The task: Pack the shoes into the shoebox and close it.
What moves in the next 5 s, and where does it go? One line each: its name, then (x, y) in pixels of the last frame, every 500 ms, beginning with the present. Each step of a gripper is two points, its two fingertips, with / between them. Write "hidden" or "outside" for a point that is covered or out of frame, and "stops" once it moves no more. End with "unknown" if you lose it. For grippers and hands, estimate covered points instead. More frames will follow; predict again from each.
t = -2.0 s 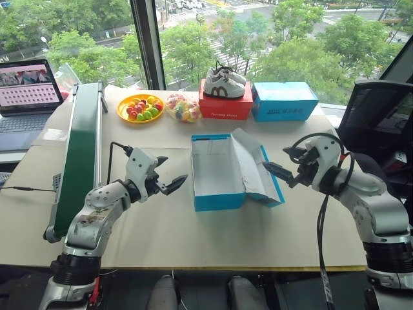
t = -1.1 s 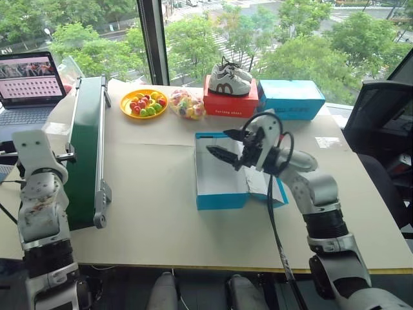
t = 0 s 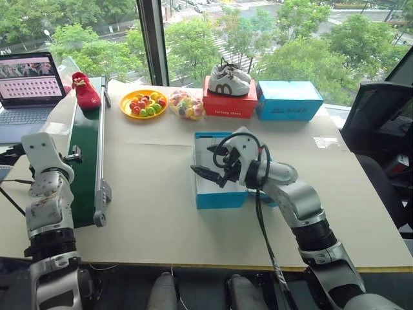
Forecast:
red shoe with cream logo: (86, 92) (85, 108) (83, 126) (82, 143) (84, 129) (156, 114) (227, 99) (224, 115) (220, 135) (220, 157) (223, 167)
left gripper: (77, 146)/(43, 143) (85, 133)/(54, 129) (90, 123)/(63, 119) (89, 137)/(70, 136) (92, 130)/(72, 127) (161, 115)/(145, 112) (230, 100)/(219, 97) (217, 115)/(203, 110) (201, 134)/(182, 127) (197, 146)/(176, 137) (200, 145)/(178, 136)
right gripper: (190, 167)/(206, 148) (194, 161)/(210, 143) (199, 163)/(216, 143) (205, 165)/(221, 146) (206, 164)/(223, 145) (217, 130)/(228, 122) (227, 95)/(233, 99) (225, 112)/(232, 113) (221, 132)/(229, 130) (220, 153)/(229, 147) (222, 164)/(232, 148)

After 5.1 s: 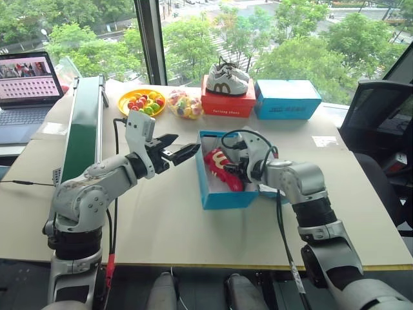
red shoe with cream logo: hidden (80, 88) (82, 102) (81, 119) (89, 132) (121, 123) (193, 93) (196, 94) (188, 76) (191, 71) (208, 89)
green conveyor belt: (84, 154) (84, 154) (84, 154) (84, 154) (87, 152) (98, 148) (116, 147) stops
left gripper: (201, 145)/(179, 136) (133, 144)/(102, 136) (99, 146)/(64, 142) (87, 156)/(54, 152) (102, 146)/(75, 142) (134, 131)/(114, 126) (204, 107)/(188, 103) (207, 110)/(191, 105) (198, 96)/(182, 93) (201, 92)/(184, 90) (219, 107)/(202, 102)
right gripper: (223, 167)/(232, 148) (197, 140)/(216, 126) (177, 151)/(194, 134) (178, 165)/(192, 145) (180, 161)/(195, 143) (187, 139)/(200, 132) (223, 92)/(226, 111) (225, 101)/(230, 119) (220, 98)/(224, 116) (221, 90)/(223, 108) (222, 85)/(225, 103)

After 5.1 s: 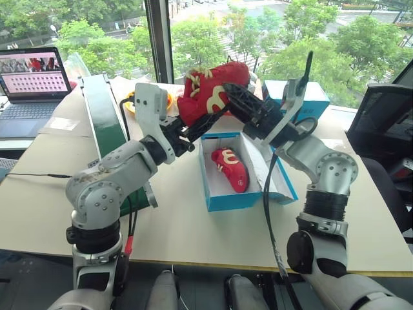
red shoe with cream logo: (212, 92) (217, 116) (226, 147) (226, 170) (221, 173) (222, 172) (222, 171) (220, 171) (219, 170) hidden hidden
blue shoebox with hinged lid: (239, 171) (239, 171) (239, 171) (239, 171) (240, 171) (243, 169) (244, 168) (242, 168) (238, 168) (230, 167) (228, 167)
left gripper: (223, 110)/(206, 104) (209, 136)/(193, 123) (192, 169)/(177, 147) (179, 195)/(165, 168) (178, 203)/(162, 175) (179, 196)/(165, 168) (180, 186)/(168, 157) (181, 177)/(172, 148) (176, 175)/(167, 146) (173, 178)/(164, 150) (172, 181)/(161, 154)
right gripper: (223, 84)/(225, 101) (228, 112)/(233, 121) (233, 143)/(239, 144) (229, 168)/(236, 161) (222, 174)/(228, 164) (233, 168)/(241, 152) (250, 175)/(259, 160) (266, 193)/(273, 187) (268, 189)/(274, 187) (247, 169)/(253, 167) (223, 158)/(229, 156)

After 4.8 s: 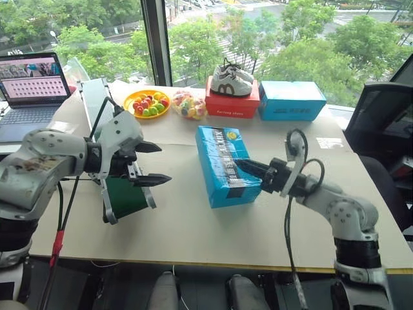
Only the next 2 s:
left gripper: (172, 178)/(162, 150) (172, 186)/(160, 160) (174, 180)/(157, 155) (173, 174)/(157, 149) (137, 180)/(110, 169)
right gripper: (234, 161)/(239, 160) (206, 154)/(213, 151) (217, 150)/(223, 146) (255, 169)/(268, 148) (267, 189)/(286, 180)

